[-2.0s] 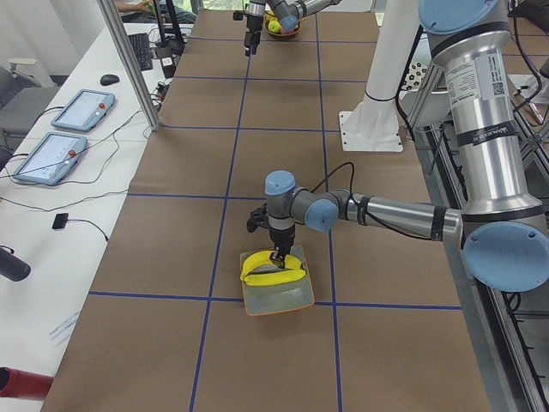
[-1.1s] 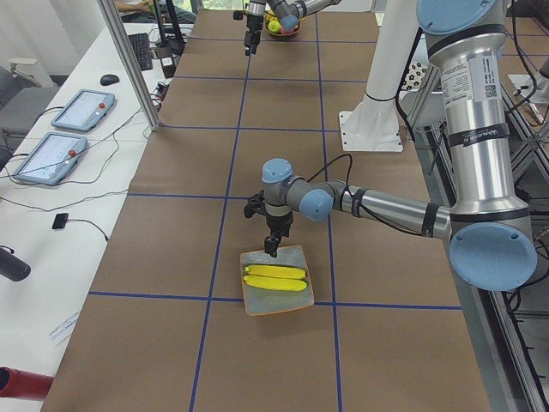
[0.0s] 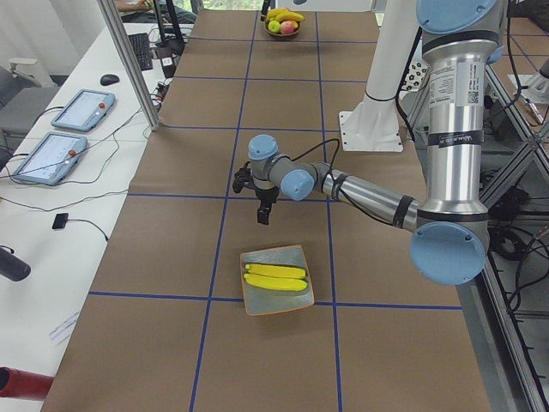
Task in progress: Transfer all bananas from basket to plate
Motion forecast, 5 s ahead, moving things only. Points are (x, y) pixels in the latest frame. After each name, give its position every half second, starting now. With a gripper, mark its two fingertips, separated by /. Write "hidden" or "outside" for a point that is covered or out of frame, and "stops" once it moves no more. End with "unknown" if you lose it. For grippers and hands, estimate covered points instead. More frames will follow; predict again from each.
large yellow banana: (289, 16) (289, 16) (289, 16) (289, 16) (289, 16) (290, 17) (288, 16) (282, 11) (276, 6) (260, 10) (249, 28)
robot's left gripper: (266, 224)/(273, 204) (265, 222)/(272, 202) (264, 220)/(271, 200) (264, 219)/(270, 199) (264, 219)/(270, 199) (264, 220)/(270, 200) (264, 218)/(270, 198) (262, 217)/(269, 197) (261, 214)/(267, 194) (251, 195)/(258, 175) (242, 160)/(246, 140)
robot's right gripper: (264, 20)/(266, 15) (289, 11)/(289, 4) (297, 15)/(296, 7) (297, 16)/(297, 8) (295, 18)/(295, 10) (295, 19)/(295, 13) (296, 20)/(295, 16) (293, 17)/(292, 14) (286, 10)/(285, 7) (268, 10)/(268, 8) (247, 32)/(247, 31)

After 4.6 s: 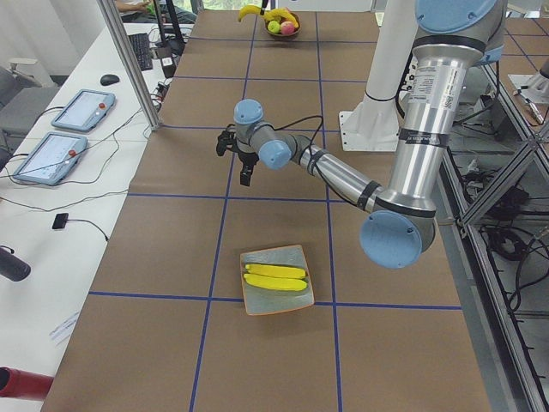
large yellow banana: (255, 11) (247, 35) (239, 58) hidden hidden hidden hidden (256, 76) (256, 82) (256, 87) (252, 126)
robot's left gripper: (247, 186)/(254, 166) (242, 150)/(245, 130) (248, 114)/(248, 94) (251, 87)/(251, 67) (249, 81)/(249, 60) (249, 79)/(248, 58) (252, 78)/(250, 58) (253, 73)/(252, 64) (254, 73)/(253, 64) (253, 89)/(252, 79) (245, 133)/(245, 123)
robot's right gripper: (262, 14)/(262, 13) (243, 38)/(243, 38) (247, 61)/(248, 61) (257, 71)/(257, 72) (267, 74)/(267, 75) (269, 73)/(268, 74) (267, 72)/(267, 73) (267, 71)/(267, 72) (269, 67)/(268, 69) (272, 55)/(270, 59) (265, 52)/(265, 54)

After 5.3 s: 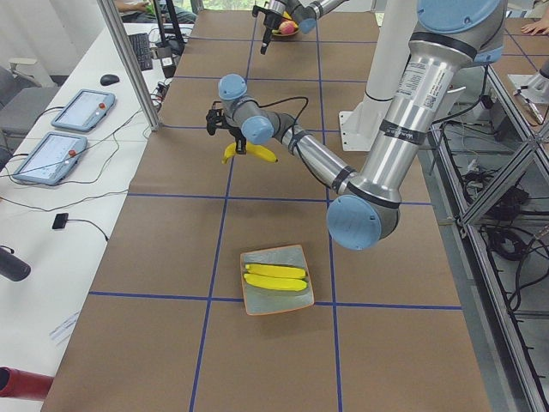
large yellow banana: (250, 151) (257, 192) (265, 232) (269, 264) (268, 282) (264, 292) (268, 292) (274, 292) (278, 293) stops
robot's left gripper: (243, 155)/(244, 146) (246, 195)/(249, 187) (257, 237)/(261, 230) (263, 270)/(267, 262) (264, 290)/(267, 282) (257, 299)/(262, 291) (261, 295)/(264, 287) (268, 297)/(271, 289) (271, 297)/(274, 289) (267, 294)/(273, 276) (263, 255)/(270, 237)

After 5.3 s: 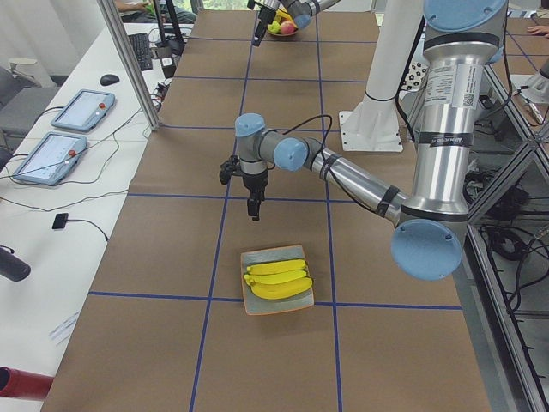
curved yellow banana: (280, 15) (280, 15) (280, 15) (280, 15) (280, 15) (280, 15) (280, 15) (280, 15) (280, 13) (277, 9) (275, 4)
robot's left gripper: (256, 219)/(261, 201) (252, 188)/(255, 170) stops
robot's right gripper: (254, 45)/(257, 46) (261, 24)/(263, 21) (273, 9)/(274, 3) (284, 11)/(283, 3) (288, 14)/(287, 6) (286, 14)/(285, 7) (286, 15)/(284, 8) (284, 15)/(283, 10) (283, 15)/(282, 11) (282, 9)/(281, 6) (281, 3)/(280, 1)

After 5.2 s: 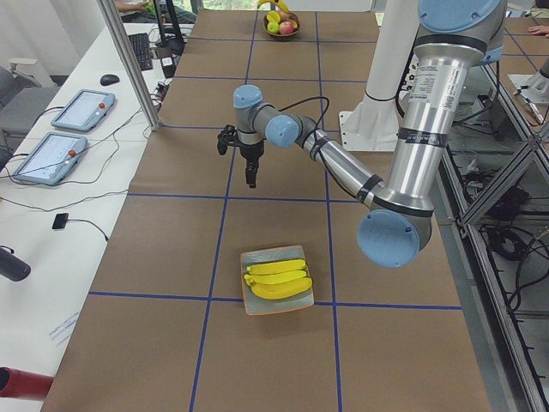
curved yellow banana: (274, 3) (262, 19) (251, 35) (240, 51) (245, 62) (250, 73) (253, 81) (255, 81) stops
robot's left gripper: (253, 187)/(256, 169) (245, 169)/(249, 151) (241, 154)/(245, 135) (239, 134)/(242, 114) (245, 118)/(250, 97) (256, 98)/(263, 78) (261, 92)/(269, 72) (263, 93)/(271, 74) (262, 92)/(270, 72) (262, 92)/(269, 74) (265, 88)/(269, 79)
robot's right gripper: (277, 2)/outside (257, 10)/(258, 10) (242, 32)/(243, 32) (242, 50)/(243, 50) (248, 61)/(249, 62) (254, 78)/(255, 78) (256, 81)/(257, 81) (256, 80)/(257, 81) (258, 81)/(259, 81) stops

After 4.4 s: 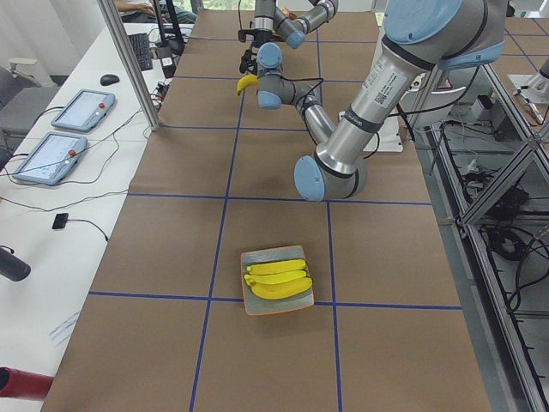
curved yellow banana: (257, 82) (257, 84) (256, 87) (255, 96) (252, 125) (254, 163) (261, 199) (267, 223) (268, 234) (269, 244) (270, 253)
robot's left gripper: (262, 92)/(269, 73) (264, 90)/(269, 77) (266, 88)/(269, 80) (259, 102)/(261, 94) (257, 130)/(259, 123) (259, 168)/(262, 163) (268, 209)/(271, 206) (274, 228)/(277, 225) (276, 240)/(280, 237) (277, 250)/(281, 246) (278, 254)/(282, 251)
robot's right gripper: (260, 80)/(261, 81) (261, 80)/(261, 81) (261, 78)/(262, 79) (261, 68)/(262, 70) (259, 66)/(261, 67) stops

